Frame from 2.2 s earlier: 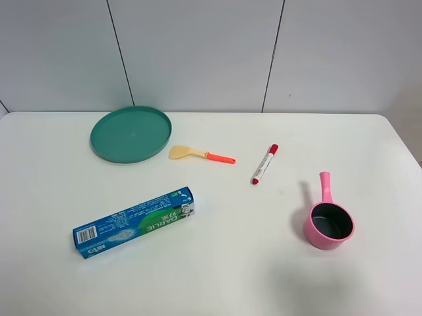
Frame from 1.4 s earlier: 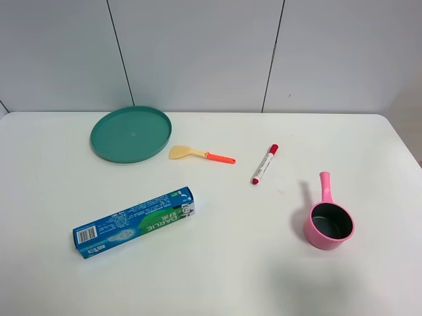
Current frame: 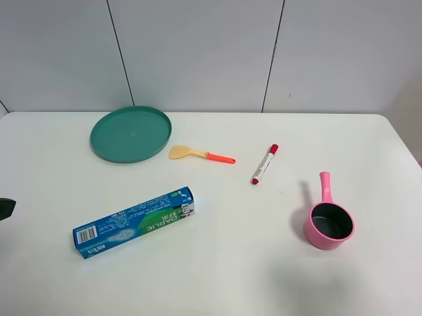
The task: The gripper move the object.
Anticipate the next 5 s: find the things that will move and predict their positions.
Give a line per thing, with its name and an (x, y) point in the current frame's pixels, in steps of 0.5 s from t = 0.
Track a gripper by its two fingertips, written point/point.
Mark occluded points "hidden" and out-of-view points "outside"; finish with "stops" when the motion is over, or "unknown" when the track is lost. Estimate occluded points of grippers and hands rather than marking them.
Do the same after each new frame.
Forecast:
blue and green toothpaste box: (134, 222) (134, 222) (134, 222) (134, 222) (134, 222) (134, 222) (134, 222) (134, 223) (133, 224) (134, 193) (144, 140)
black robot gripper: (15, 202)/(0, 160) (58, 209)/(32, 166) (91, 223)/(75, 183) (120, 221)/(107, 184) (135, 223)/(122, 186) (141, 226)/(126, 193) (142, 231)/(127, 199) (140, 231)/(128, 206) (136, 232)/(127, 212) (138, 202)/(129, 181) (146, 150)/(138, 130)

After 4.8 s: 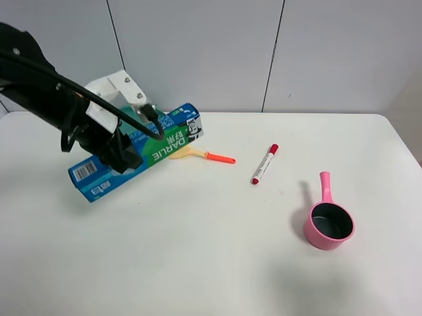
blue and green toothpaste box: (136, 152) (158, 122) (191, 118) (217, 107) (228, 103) (237, 120) (237, 125) (236, 129) stops
black robot gripper: (141, 162)/(131, 140) (155, 133)/(151, 115) (184, 127)/(184, 110) (209, 115)/(209, 100) (220, 111)/(221, 97) (228, 127)/(229, 114) (228, 132)/(229, 119) (230, 137)/(230, 121) (236, 135)/(233, 115) (239, 115)/(238, 94) (215, 93)/(226, 69)

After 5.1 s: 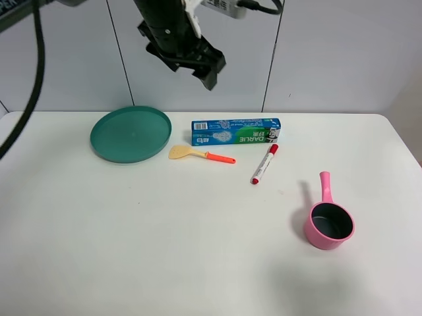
black robot gripper: (211, 90)/(224, 65) (92, 26)/(97, 12) outside outside outside outside outside outside outside outside outside

